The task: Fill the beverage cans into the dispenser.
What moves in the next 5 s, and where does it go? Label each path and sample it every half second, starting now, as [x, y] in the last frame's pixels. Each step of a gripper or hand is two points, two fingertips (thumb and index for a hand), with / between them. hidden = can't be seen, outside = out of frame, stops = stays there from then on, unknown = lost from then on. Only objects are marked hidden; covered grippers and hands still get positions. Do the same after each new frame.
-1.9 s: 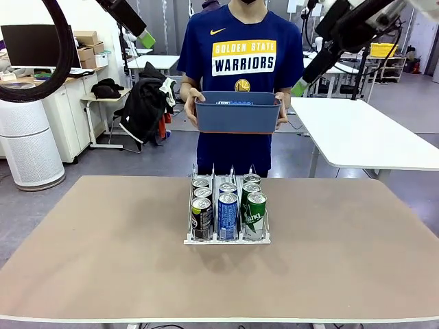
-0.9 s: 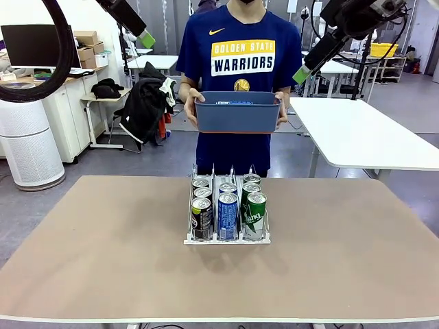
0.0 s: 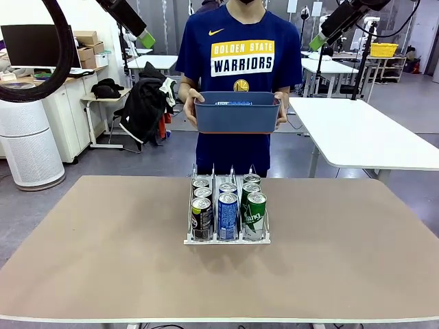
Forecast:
blue Pocari Sweat can: [233, 109] [233, 108] [233, 109] [233, 109] [229, 99] [213, 72] [169, 72] [169, 74] stops
blue-gray plastic bin: [237, 112] [236, 112] [237, 112] [237, 113] [235, 111] [235, 109] [244, 108] [246, 107] [249, 106] [246, 108] [241, 111]
hand on the left: [203, 100]/[197, 122] [202, 99]/[196, 121] [202, 95]/[195, 102] [211, 89]/[212, 95] [224, 91]/[224, 100] [208, 70]/[213, 82] [178, 66]/[162, 84] [180, 71]/[162, 87] [183, 76]/[163, 90] stops
hand on the right: [275, 96]/[278, 121] [274, 95]/[277, 120] [274, 95]/[278, 120] [273, 96]/[279, 120] [272, 95]/[276, 120] [273, 95]/[275, 120] [280, 94]/[285, 119] [283, 93]/[288, 118] [286, 91]/[292, 116] [283, 93]/[289, 118] [280, 96]/[284, 121]

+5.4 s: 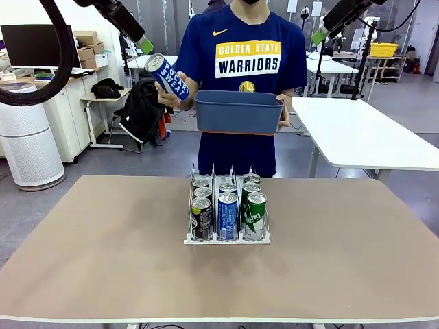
robot's left gripper: [148, 50]/[130, 34] [150, 56]/[134, 39] [157, 66]/[141, 49] [160, 70]/[143, 55] [162, 74]/[144, 61] [165, 79]/[147, 66] [166, 78]/[151, 68] [165, 78]/[156, 72] [163, 81]/[152, 72] stops

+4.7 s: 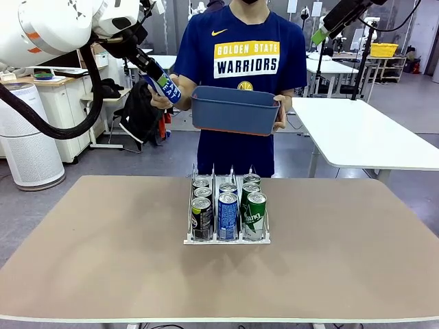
blue Pocari Sweat can: [160, 82] [160, 82] [161, 82] [162, 89] [166, 100] [171, 131] [176, 142] [193, 155] [220, 194] [227, 211] [229, 216]
hand on the left: [173, 75]/[158, 96] [173, 75]/[158, 96] [174, 71]/[147, 93] [169, 72]/[139, 100] [180, 90]/[174, 126] [203, 93]/[198, 117] [206, 92]/[200, 116] [204, 93]/[200, 117] outside outside outside
robot's left gripper: [163, 82]/[153, 73] [163, 82]/[153, 73] [163, 82]/[153, 73] [164, 88]/[154, 79] [169, 96]/[158, 87] [180, 136]/[165, 127] [182, 137]/[166, 129] [204, 149]/[187, 139] [234, 195]/[214, 180] [239, 215]/[221, 201] [241, 213]/[222, 198]

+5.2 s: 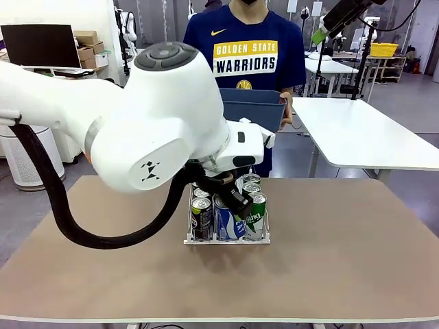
blue Pocari Sweat can: [230, 217] [227, 223] [226, 220] [225, 220] [225, 214] [225, 209] [225, 213] [226, 218] stops
blue Pocari Sweat can: [228, 216] [228, 215] [228, 211] [228, 209] [227, 205] [227, 201] [227, 200] hidden hidden hidden [226, 205]
robot's left gripper: [241, 218]/[224, 203] [237, 226]/[221, 211] [231, 220]/[217, 206] [232, 223]/[219, 209] [231, 214]/[218, 201] [232, 206]/[219, 193] [231, 213]/[219, 202] [234, 217]/[221, 207] [234, 217]/[220, 207] [239, 209]/[218, 194] [239, 200]/[216, 183]

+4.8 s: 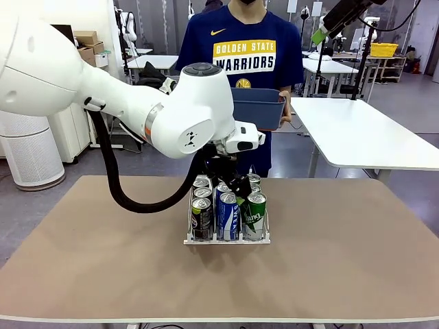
robot's left gripper: [240, 202]/[217, 185] [239, 200]/[215, 183] [240, 200]/[216, 183] [240, 200]/[216, 183] [240, 200]/[216, 183] [231, 182]/[209, 167] [178, 128]/[158, 115] [159, 60]/[141, 48] [144, 27]/[123, 16] stops

